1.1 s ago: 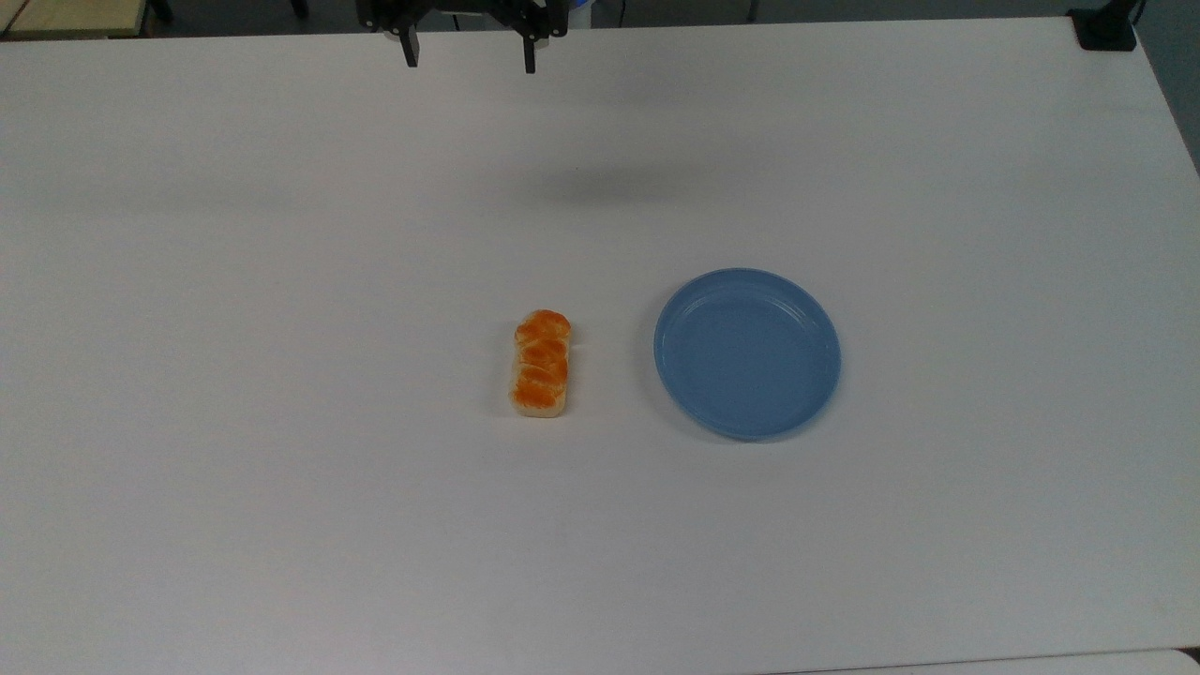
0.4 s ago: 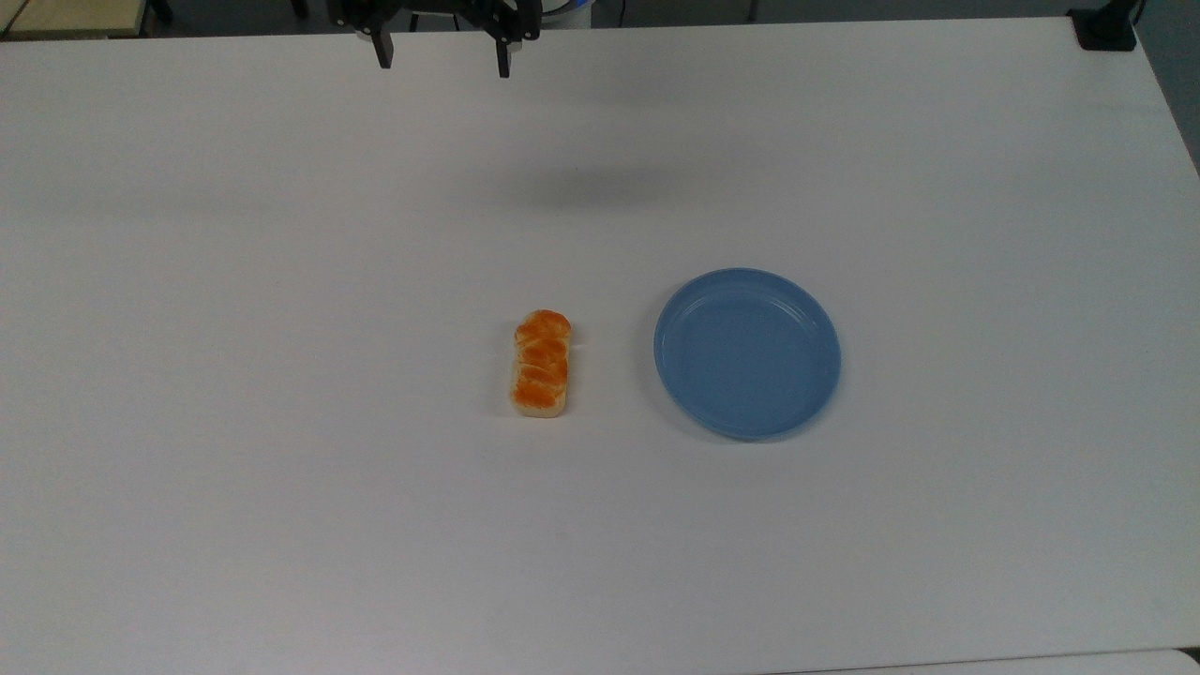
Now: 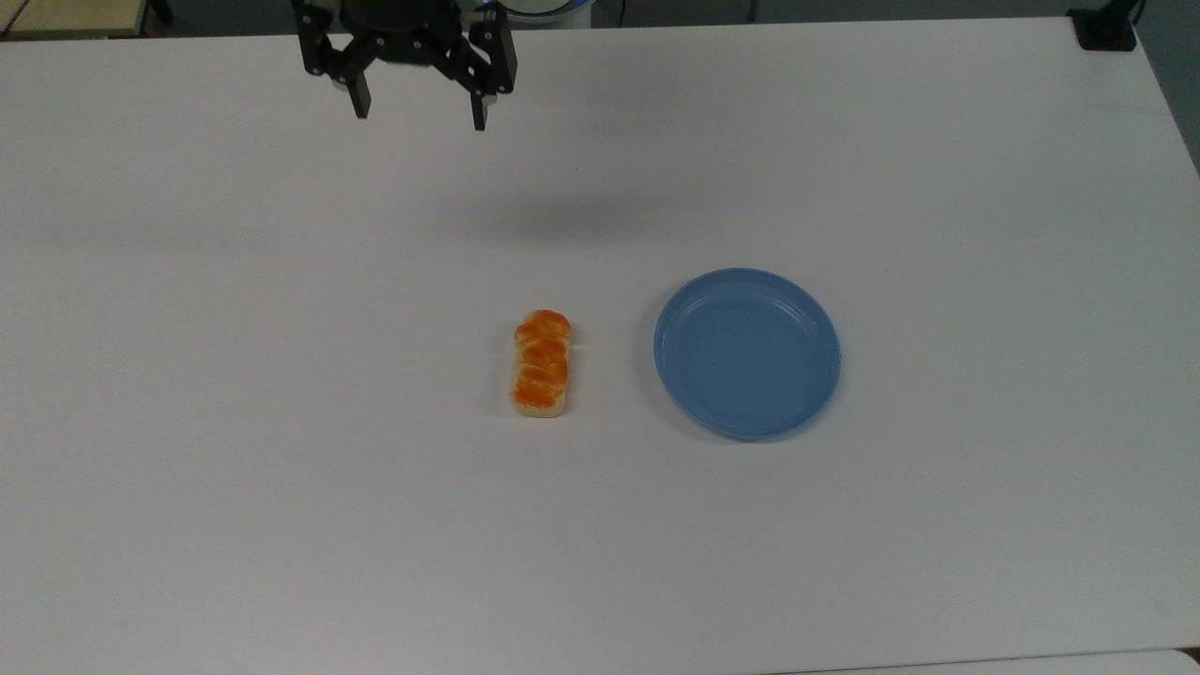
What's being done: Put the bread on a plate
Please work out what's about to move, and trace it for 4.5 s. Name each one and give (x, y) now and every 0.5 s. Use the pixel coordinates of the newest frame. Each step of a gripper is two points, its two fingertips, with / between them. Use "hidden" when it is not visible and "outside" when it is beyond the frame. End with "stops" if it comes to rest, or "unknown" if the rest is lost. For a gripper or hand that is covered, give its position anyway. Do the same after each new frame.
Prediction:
orange-topped bread roll: (542, 364) (542, 364) (542, 364) (542, 364) (544, 366) (679, 322) (730, 341) (738, 352) stops
gripper: (366, 111)/(475, 120) (396, 261)/(492, 269) (493, 346)/(579, 357) (507, 360)/(581, 369) (530, 366)/(564, 370) (660, 323)/(699, 322) (714, 339)/(753, 341) (706, 347)/(784, 350) (617, 253)/(709, 260) (378, 75)/(490, 86)

